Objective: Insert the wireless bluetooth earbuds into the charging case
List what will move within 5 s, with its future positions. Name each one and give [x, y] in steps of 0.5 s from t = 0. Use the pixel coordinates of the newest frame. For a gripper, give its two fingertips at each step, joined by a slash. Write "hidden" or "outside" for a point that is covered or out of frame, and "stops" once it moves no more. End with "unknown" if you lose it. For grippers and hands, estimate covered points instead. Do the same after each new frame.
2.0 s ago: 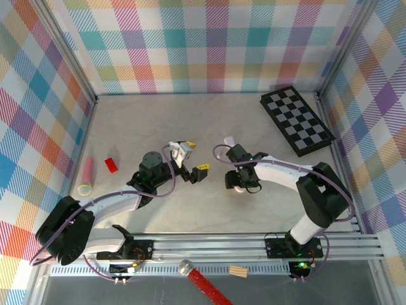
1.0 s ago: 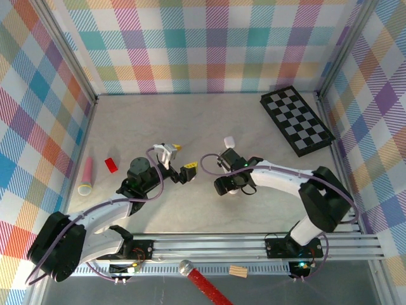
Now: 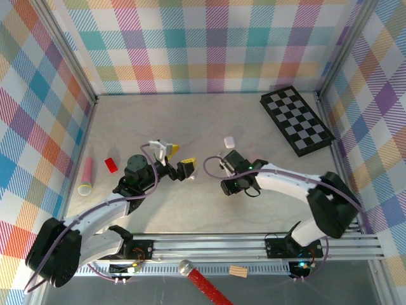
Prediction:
white charging case: hidden [225, 170] [218, 170] [218, 169] [217, 165] [218, 158] [221, 155] [221, 155] [218, 158] [214, 163] [213, 163]
robot's left gripper: [179, 147]/[194, 158] [185, 154]/[198, 156] [205, 173]/[215, 172] [215, 173]/[217, 172] [213, 165]/[214, 167] [219, 158]/[219, 160] [222, 158]/[222, 160] [221, 156]/[221, 166] [217, 164]/[218, 174] [217, 168]/[217, 171] [215, 169]/[216, 173]
robot's right gripper: [226, 188]/[235, 183] [219, 176]/[226, 168] [213, 177]/[218, 168] [211, 177]/[216, 167] [218, 177]/[227, 158] [226, 161]/[228, 154] [224, 158]/[224, 154] [223, 158]/[223, 156] [219, 161]/[220, 158] [217, 164]/[218, 162] [218, 157]/[224, 148]

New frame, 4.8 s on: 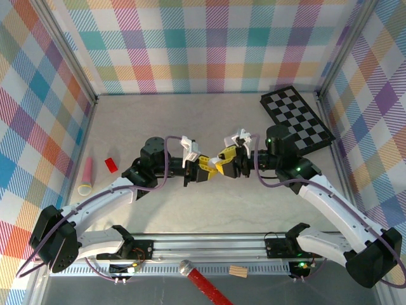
white charging case: [214, 163] [210, 163] [202, 161] [199, 161] [186, 158] [177, 154] [174, 154] [180, 159] [187, 164] [191, 167] [191, 167]
robot's left gripper: [217, 168]/[217, 171] [211, 168]/[211, 172] [203, 166]/[205, 170] [200, 166]/[201, 170] [188, 161]/[190, 165] [175, 155]/[178, 158] [175, 155]/[178, 158] [182, 160]/[185, 163] [190, 169]/[192, 172] [192, 171]/[194, 175] [192, 171]/[194, 175]
robot's right gripper: [217, 164]/[220, 156] [220, 152]/[227, 143] [223, 146]/[234, 143] [212, 151]/[225, 150] [205, 148]/[218, 147] [206, 152]/[218, 150] [207, 159]/[220, 157] [211, 164]/[222, 161] [212, 161]/[220, 158] stops

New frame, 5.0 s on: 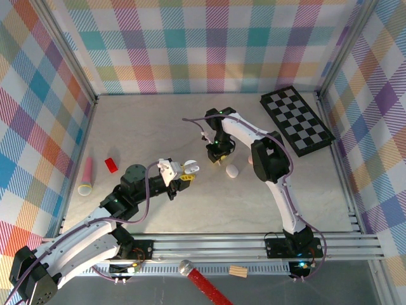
white charging case: [191, 167] [190, 166] [190, 164] [195, 161] [200, 157] [202, 157] [202, 157] [202, 156] stops
white earbud: [219, 162] [220, 162] hidden hidden hidden hidden hidden [204, 153] [202, 154] stops
robot's left gripper: [192, 171]/[194, 175] [192, 171]/[194, 174] [191, 167]/[194, 171] [194, 166]/[196, 169] [201, 163]/[203, 166] [202, 163]/[204, 166] [203, 162]/[205, 165] [203, 161]/[205, 164] stops
robot's right gripper: [215, 163]/[219, 161] [216, 161]/[220, 160] [219, 153]/[222, 152] [223, 148]/[226, 147] [217, 149]/[220, 146] [211, 150]/[214, 148] [206, 152]/[208, 149] [204, 152]/[207, 149] [203, 154]/[205, 151] [202, 158]/[204, 154] [202, 159]/[209, 149]

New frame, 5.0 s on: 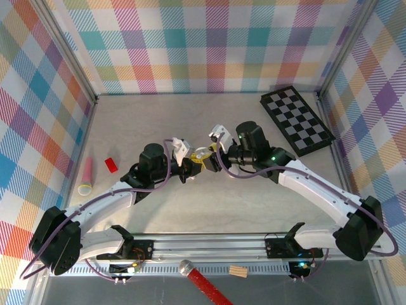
white charging case: [202, 153] [201, 152] [201, 152] [200, 152] [180, 142] [171, 141] stops
white earbud: [200, 156] [199, 156] [199, 156] [199, 155] [178, 145] [170, 144] stops
robot's left gripper: [203, 159]/[205, 161] [202, 158]/[204, 161] [202, 158]/[204, 161] [202, 157]/[203, 160] [181, 145]/[184, 148] [173, 145]/[176, 148] stops
robot's right gripper: [202, 159]/[209, 149] [201, 155]/[210, 146] [200, 152]/[209, 144] [201, 151]/[212, 143] [208, 152]/[219, 151] [191, 176]/[200, 177] [186, 178]/[194, 179] [184, 175]/[192, 177] [183, 170]/[192, 170] [185, 167]/[192, 167] [187, 174]/[194, 174]

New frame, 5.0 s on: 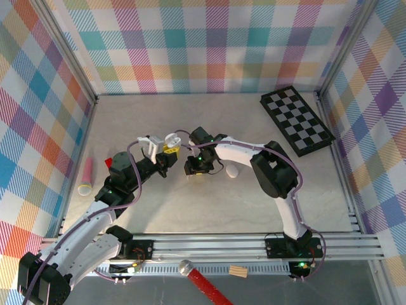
white earbud: [188, 175] [188, 175] [199, 179] [205, 179] [208, 180] [209, 180] [210, 179] stops
robot's right gripper: [187, 174]/[194, 174] [189, 174]/[193, 174] [200, 176]/[204, 175] [208, 178]/[215, 175] [207, 177]/[215, 175] [206, 177]/[213, 175] [208, 178]/[213, 177] [209, 178]/[213, 176] [208, 176]/[213, 174] stops

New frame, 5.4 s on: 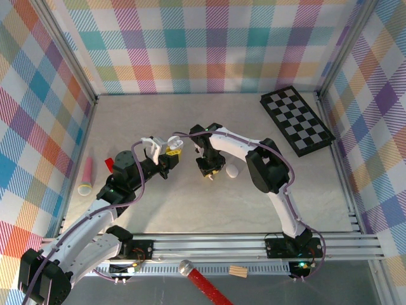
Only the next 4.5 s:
white charging case: [175, 143] [178, 143] [180, 143] [186, 143] [198, 144] [204, 144] stops
robot's left gripper: [177, 147]/[179, 150] [177, 147]/[180, 150] [178, 149]/[181, 151] [190, 149]/[193, 151] [200, 149]/[203, 151] [206, 149]/[209, 152] stops
robot's right gripper: [207, 176]/[212, 174] [209, 175]/[213, 174] [212, 159]/[216, 159] [213, 149]/[217, 149] [210, 140]/[213, 140] [208, 140]/[211, 140] [207, 141]/[210, 141] [206, 138]/[209, 138] stops

